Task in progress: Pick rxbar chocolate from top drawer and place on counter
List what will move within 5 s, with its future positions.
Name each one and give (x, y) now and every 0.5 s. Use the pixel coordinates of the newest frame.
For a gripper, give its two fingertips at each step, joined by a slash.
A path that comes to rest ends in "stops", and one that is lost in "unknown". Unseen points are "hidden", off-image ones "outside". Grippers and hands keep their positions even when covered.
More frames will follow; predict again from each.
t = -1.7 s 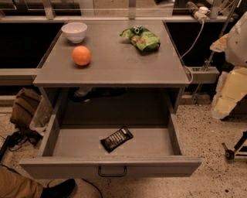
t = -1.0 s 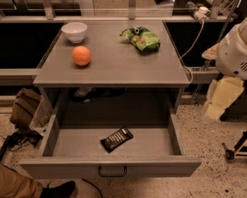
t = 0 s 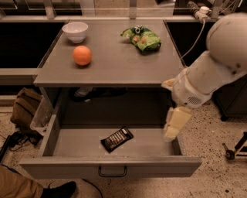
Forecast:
robot gripper: (167, 140)/(162, 85) (159, 147)/(151, 94) (148, 150)/(143, 99) (136, 147)/(135, 99) (130, 144)/(130, 98) (125, 149)/(125, 104) (121, 152)/(120, 108) (120, 153)/(118, 111) (120, 154)/(118, 113) (120, 154)/(118, 114) (120, 154)/(117, 115)

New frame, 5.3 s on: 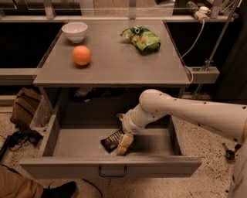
black rxbar chocolate bar: (117, 139) (117, 139) (117, 139) (117, 139) (118, 138) (119, 137) (122, 128) (123, 103) (123, 85) (123, 70) (122, 56)
robot gripper: (120, 155)/(117, 115) (119, 154)/(116, 117) (118, 154)/(116, 118) (115, 150)/(115, 121) (115, 146)/(114, 125) (115, 143)/(115, 128) (117, 134)/(116, 121) (118, 110)/(118, 96) (118, 93)/(117, 78) (118, 78)/(116, 63) (118, 64)/(115, 48)

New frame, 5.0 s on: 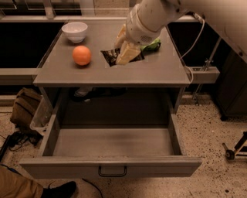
black rxbar chocolate bar: (122, 56) (133, 52) (134, 60) (134, 66) stops
robot gripper: (118, 64)/(115, 48) (129, 58)/(126, 44) (130, 66)/(129, 54) (130, 71)/(129, 60) (130, 71)/(129, 60) (130, 71)/(128, 60) (130, 71)/(129, 55) (134, 73)/(131, 47) (138, 74)/(134, 39) (158, 62)/(166, 22) (182, 55)/(203, 8)

